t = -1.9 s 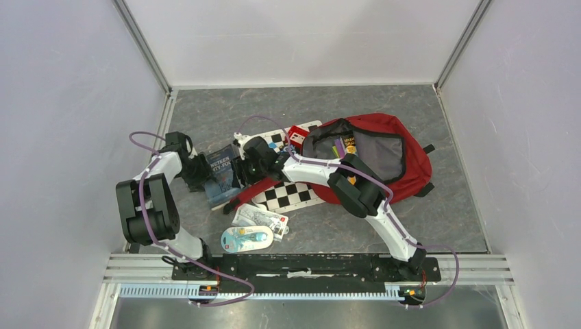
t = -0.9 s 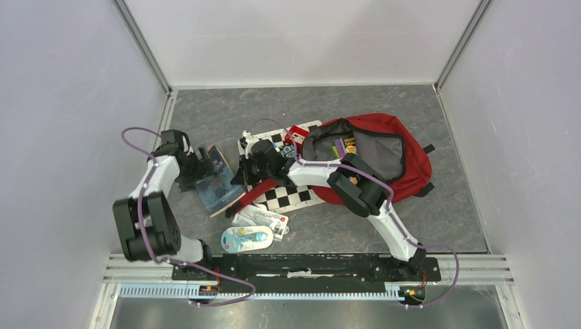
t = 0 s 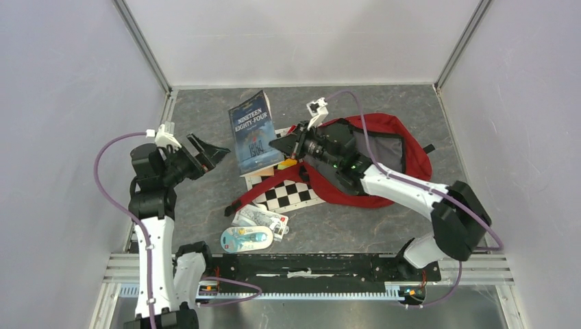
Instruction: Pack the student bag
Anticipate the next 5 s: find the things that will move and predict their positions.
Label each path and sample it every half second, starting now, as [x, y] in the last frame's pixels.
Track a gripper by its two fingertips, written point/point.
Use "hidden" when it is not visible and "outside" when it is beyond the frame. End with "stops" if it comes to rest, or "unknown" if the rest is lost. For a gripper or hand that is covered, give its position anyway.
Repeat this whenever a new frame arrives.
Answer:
blue Nineteen Eighty-Four book: [254, 133] [249, 139] [248, 144] [257, 148] [287, 147] [317, 145] [339, 146] [340, 153] [345, 154] [355, 155] [356, 157]
robot's left gripper: [213, 159]/[228, 150] [230, 152]/[237, 143] [238, 146]/[239, 145] [249, 150]/[250, 149] [287, 147]/[288, 146] [305, 144]/[307, 142] [335, 143]/[336, 142] [332, 152]/[333, 151] [329, 155]/[331, 154] [355, 153]/[357, 151] [354, 159]/[366, 155]
robot's right gripper: [271, 142]/[271, 142] [272, 145]/[272, 145] [271, 152]/[271, 152] [310, 143]/[333, 134] [354, 159]/[377, 153] [373, 160]/[373, 160] [376, 153]/[376, 153] [375, 151]/[375, 151] [374, 147]/[374, 147] [369, 147]/[369, 147] [361, 145]/[368, 144]

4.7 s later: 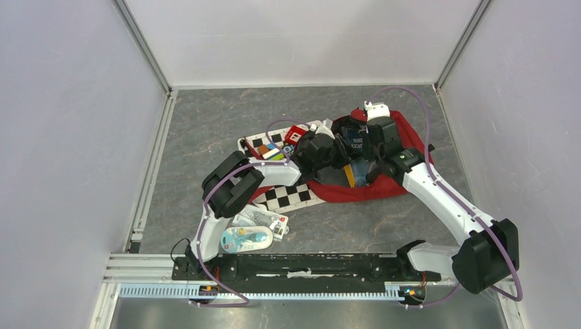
robot's left gripper: [360, 156]/[362, 155] [341, 158]/[360, 155] [280, 141]/[300, 137] [267, 135]/[286, 133] [265, 137]/[285, 135] [265, 137]/[284, 135] [264, 139]/[284, 137] [285, 146]/[304, 154] [333, 168]/[351, 183] [354, 173]/[369, 184] [360, 174]/[374, 184]
robot's right gripper: [368, 146]/[368, 146] [358, 142]/[377, 139] [388, 127]/[414, 128] [395, 148]/[411, 153] [393, 149]/[398, 151] [379, 140]/[379, 140] [325, 155]/[326, 154] [324, 151]/[346, 143] [376, 149]/[402, 148] [387, 162]/[414, 164] [389, 166]/[415, 169]

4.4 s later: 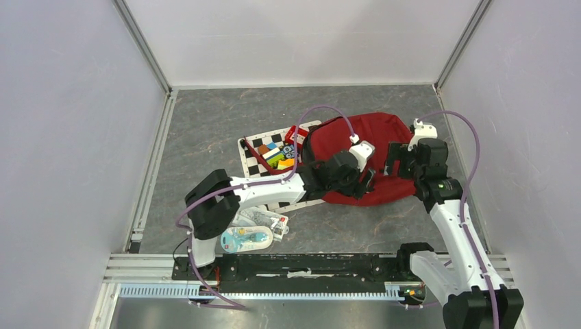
robot's left gripper: [352, 175]/[368, 187] [360, 174]/[373, 184] [368, 177]/[378, 185] [372, 184]/[379, 189] [375, 188]/[375, 188] [369, 188]/[369, 188] [370, 188]/[370, 188] [370, 187]/[370, 187] [370, 188]/[370, 188] [362, 185]/[362, 185] [321, 162]/[321, 162]
robot's right gripper: [386, 162]/[413, 163] [389, 165]/[416, 168] [388, 168]/[414, 170] [388, 169]/[414, 172] [387, 172]/[413, 175] [381, 180]/[405, 184] [377, 183]/[399, 190] [380, 183]/[401, 194] [377, 180]/[394, 190] [386, 183]/[386, 183] [389, 183]/[389, 183]

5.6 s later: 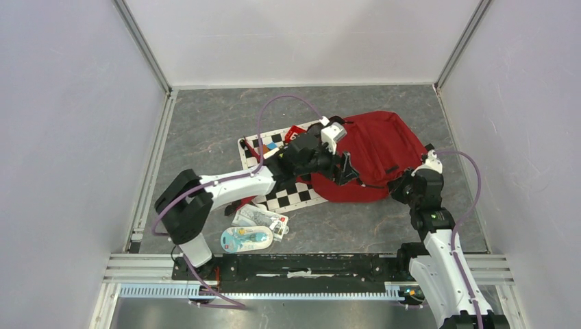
robot's left gripper: [345, 161]/[359, 174] [366, 170]/[375, 186] [364, 186]/[368, 194] [367, 184]/[370, 188] [366, 176]/[372, 186] [363, 180]/[368, 189] [366, 184]/[366, 184] [363, 182]/[363, 182] [350, 180]/[350, 180] [345, 177]/[345, 177] [341, 180]/[341, 180]
robot's right gripper: [390, 183]/[390, 183] [390, 183]/[390, 183] [391, 183]/[391, 183] [391, 183]/[391, 183] [391, 183]/[391, 183] [391, 183]/[391, 183] [391, 183]/[392, 183] [392, 183]/[392, 183] [391, 182]/[391, 182] [388, 177]/[395, 179] [367, 150]/[389, 147]

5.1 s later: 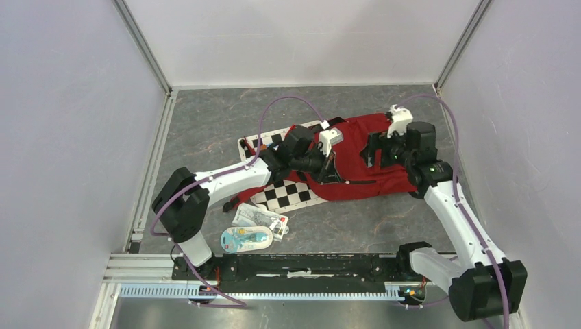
robot's left gripper: [341, 179]/[341, 179] [339, 178]/[339, 178] [343, 177]/[343, 177] [344, 172]/[344, 172] [333, 163]/[333, 163] [327, 160]/[327, 160] [316, 163]/[316, 163] [312, 169]/[312, 169] [312, 169]/[312, 169] [312, 167]/[312, 167] [308, 155]/[308, 155]
robot's right gripper: [361, 152]/[382, 147] [344, 186]/[359, 170] [350, 185]/[364, 167] [359, 181]/[359, 181] [363, 181]/[363, 181] [360, 179]/[361, 179] [345, 165]/[355, 155] [324, 151]/[335, 143] [326, 177]/[332, 168] [330, 177]/[330, 177] [340, 175]/[340, 175]

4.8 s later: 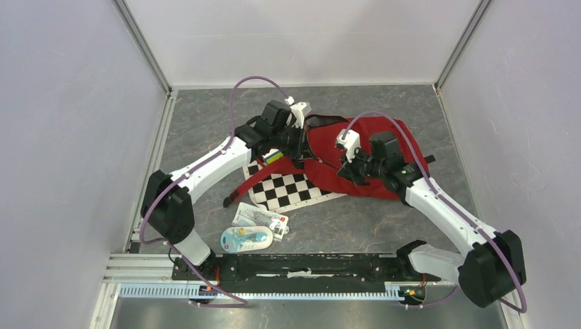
robot's left gripper: [312, 155]/[312, 155] [308, 148]/[308, 148] [302, 139]/[302, 139] [298, 145]/[298, 145] [298, 148]/[298, 148] [303, 140]/[303, 140] [311, 123]/[311, 123] [318, 116]/[318, 116] [317, 117]/[317, 117] [298, 113]/[313, 114] [270, 128]/[292, 124]
robot's right gripper: [338, 172]/[338, 172] [342, 176]/[342, 176] [339, 182]/[345, 174] [318, 165]/[326, 155] [303, 162]/[303, 162] [310, 164]/[310, 164] [316, 173]/[316, 173] [317, 173]/[317, 173] [326, 163]/[335, 152] [316, 137]/[326, 127] [307, 121]/[316, 117]

